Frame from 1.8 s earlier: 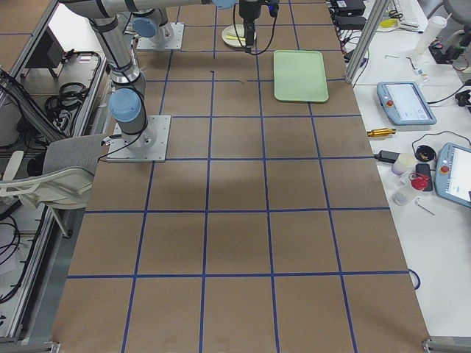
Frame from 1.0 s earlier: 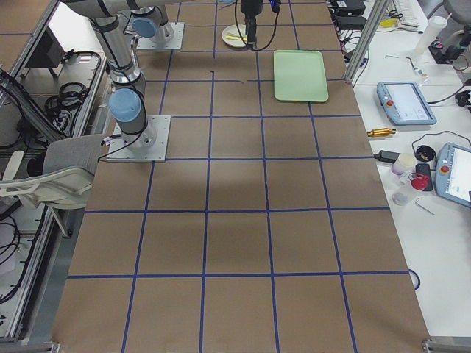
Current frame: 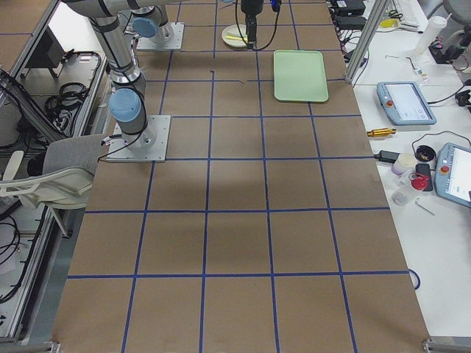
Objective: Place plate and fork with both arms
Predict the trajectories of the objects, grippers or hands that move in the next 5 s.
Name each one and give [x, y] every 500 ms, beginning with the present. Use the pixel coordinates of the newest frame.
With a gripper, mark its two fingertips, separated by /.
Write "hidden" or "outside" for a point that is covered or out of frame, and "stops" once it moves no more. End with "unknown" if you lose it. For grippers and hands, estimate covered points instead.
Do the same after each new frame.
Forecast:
cream round plate: [238, 36] [238, 36] [238, 36] [238, 36] [239, 36] [240, 36] [242, 37] [247, 37] [272, 42] [291, 47] [296, 55]
yellow fork: [238, 38] [238, 38] [238, 38] [238, 38] [239, 38] [240, 39] [242, 39] [247, 40] [271, 45] [290, 50] [295, 59]
pale green spoon: [239, 34] [239, 34] [239, 34] [239, 34] [239, 34] [241, 34] [243, 35] [248, 36] [272, 41] [291, 46] [296, 54]
robot's left gripper: outside outside outside outside [245, 2]/[248, 11] [236, 21]/[239, 28] [236, 29]/[236, 31] [242, 29]/[243, 29] [266, 29]/[266, 29] [288, 44]/[288, 44] [295, 58]/[296, 58]

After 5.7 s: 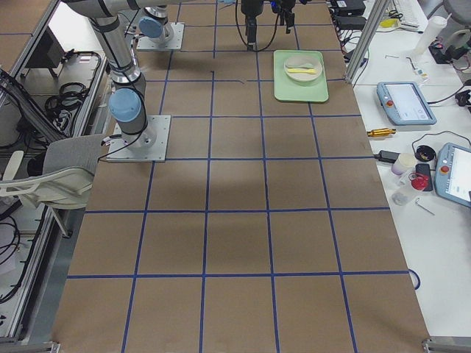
yellow fork: [302, 71] [302, 71] [302, 71] [302, 71] [302, 71] [302, 71] [303, 70] [304, 70] [305, 70] [303, 80] [300, 90]
robot's left gripper: [282, 28]/[288, 34] outside/[262, 6] outside/[245, 0] outside/[241, 1] stops
robot's right gripper: [249, 37]/[250, 50] [249, 38]/[250, 50] [261, 41]/[265, 53] [289, 47]/[292, 58] [297, 59]/[298, 69] [297, 65]/[297, 75] [295, 69]/[296, 75] [296, 70]/[296, 73] [301, 71]/[301, 73] [294, 89]/[295, 92] [290, 77]/[292, 88]

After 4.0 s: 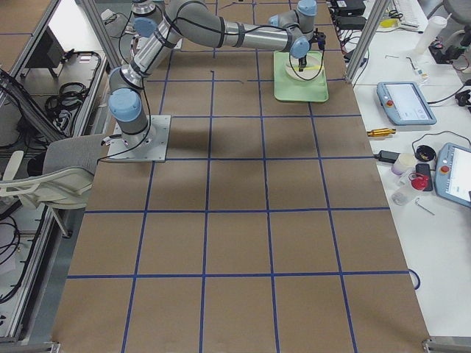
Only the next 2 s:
yellow fork: [305, 69] [303, 79] [300, 89] stops
robot's right gripper: [301, 69]/[301, 72] [295, 88]/[295, 91] [290, 78]/[292, 89] [279, 51]/[281, 65] [258, 38]/[260, 52]

